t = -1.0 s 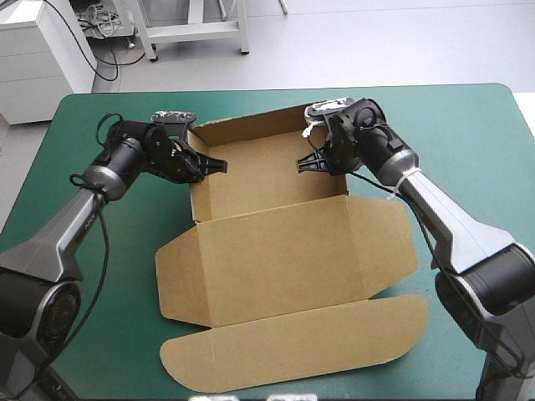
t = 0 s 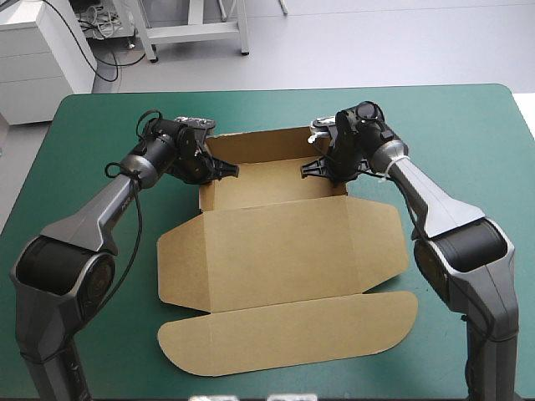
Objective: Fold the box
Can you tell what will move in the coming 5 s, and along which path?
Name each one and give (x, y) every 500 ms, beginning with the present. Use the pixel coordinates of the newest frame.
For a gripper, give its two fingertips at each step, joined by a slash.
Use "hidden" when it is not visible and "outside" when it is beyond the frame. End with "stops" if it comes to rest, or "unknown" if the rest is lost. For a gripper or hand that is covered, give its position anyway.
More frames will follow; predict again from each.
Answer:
brown cardboard box: (283, 254) (285, 253) (286, 252) (286, 252) (286, 252) (309, 239) (342, 227) (417, 220) (467, 215) stops
left gripper: (202, 180)/(210, 180) (200, 172)/(214, 174) (197, 164)/(218, 168) (150, 129)/(170, 134) (87, 218)/(98, 223) (91, 277)/(100, 282) (95, 327)/(103, 331) stops
right gripper: (334, 180)/(341, 179) (326, 166)/(341, 164) (318, 152)/(342, 149) (328, 125)/(349, 122) (327, 144)/(336, 143) (352, 150)/(360, 148) (374, 155)/(381, 153) outside outside outside (440, 142)/(460, 144)

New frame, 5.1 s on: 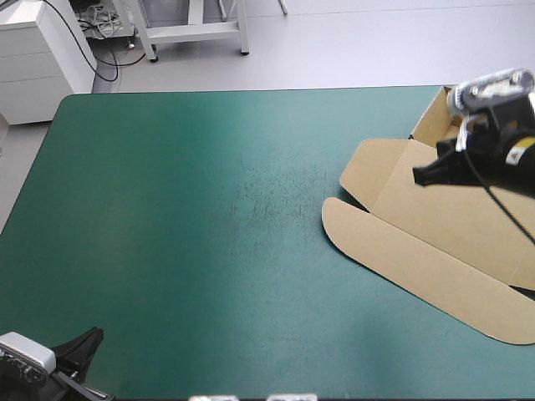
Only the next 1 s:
right gripper: (440, 142)/(460, 144) (444, 263)/(452, 261) (446, 296)/(455, 292)

